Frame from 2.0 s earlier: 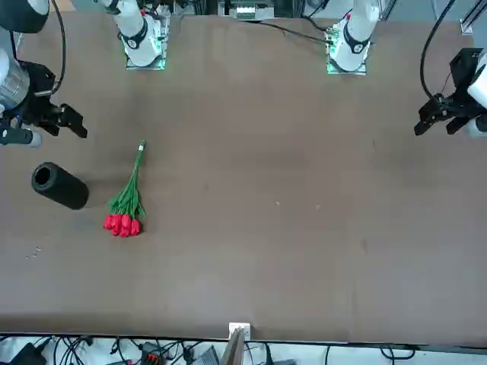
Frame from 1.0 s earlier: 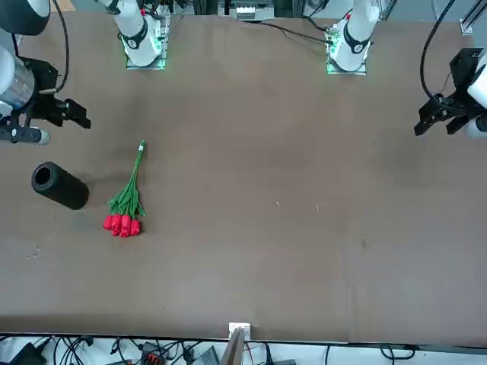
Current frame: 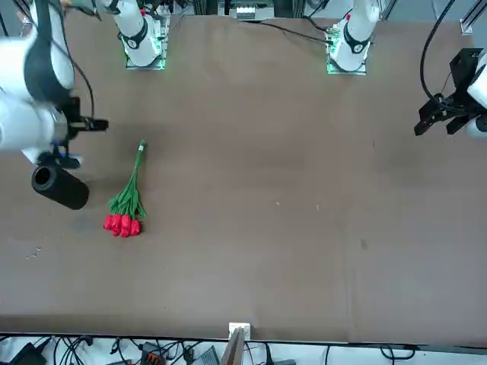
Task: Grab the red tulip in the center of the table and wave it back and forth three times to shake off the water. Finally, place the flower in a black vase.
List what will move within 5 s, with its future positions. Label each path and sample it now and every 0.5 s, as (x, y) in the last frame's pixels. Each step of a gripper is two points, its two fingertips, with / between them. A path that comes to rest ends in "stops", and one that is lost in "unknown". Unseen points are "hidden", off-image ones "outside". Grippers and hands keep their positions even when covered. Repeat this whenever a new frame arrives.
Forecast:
red tulip bouquet: (127, 198) (127, 198) (127, 198) (127, 198) (127, 198) (127, 198) (127, 198) (128, 197) (128, 197) (122, 203) (83, 213)
left gripper: (107, 125)/(82, 126) (120, 151)/(98, 147) (131, 171)/(112, 164) (136, 177)/(118, 170) (139, 181)/(122, 175) (142, 183)/(124, 178) (142, 183)/(126, 179) (140, 183)/(129, 179) (139, 182)/(130, 179) (135, 186)/(125, 183) (101, 195)/(92, 189)

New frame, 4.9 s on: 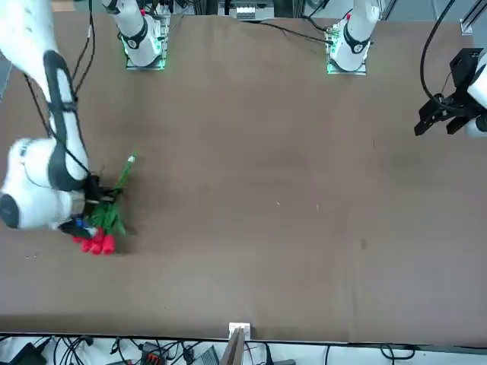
red tulip bouquet: (105, 214) (17, 213) (0, 190) (16, 191) (57, 195) (34, 194) (0, 194) (23, 194) (59, 186) (62, 178) (16, 180)
left gripper: (121, 194)/(111, 189) (43, 197)/(35, 187) outside outside (100, 180)/(96, 165) (72, 179)/(68, 165) (10, 182)/(6, 169) (55, 176)/(50, 163) (103, 170)/(100, 155) (106, 166)/(104, 152) (29, 168)/(26, 155)

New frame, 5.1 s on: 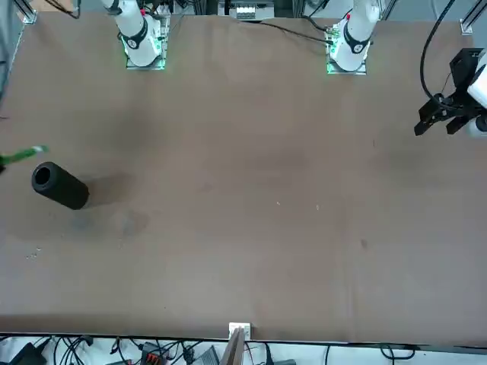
red tulip bouquet: (0, 181) (0, 176) (42, 170) (85, 164) (45, 170) (0, 164) (0, 165) (0, 166) (0, 167) (0, 173) (10, 178)
left gripper: (2, 170)/(0, 156) (0, 165)/(0, 152) (60, 158)/(57, 144) (119, 150)/(115, 137) (102, 157)/(99, 144) outside outside outside (1, 178)/(1, 165) (19, 186)/(20, 173) (19, 192)/(22, 170)

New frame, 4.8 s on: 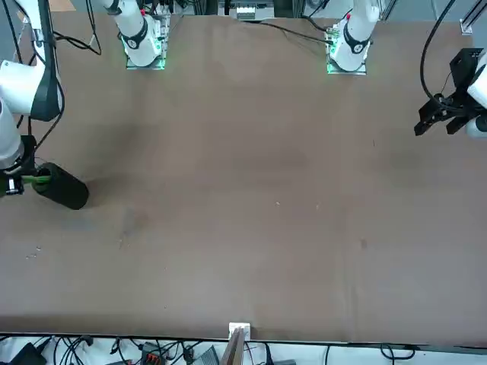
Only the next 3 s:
red tulip bouquet: (2, 175) (17, 182) (22, 177) (27, 172) stops
left gripper: (21, 189)/(21, 174) (17, 194)/(23, 165) (39, 170)/(37, 153) (61, 145)/(52, 141) (64, 126)/(38, 123) (65, 125)/(32, 129) (80, 134)/(48, 138)

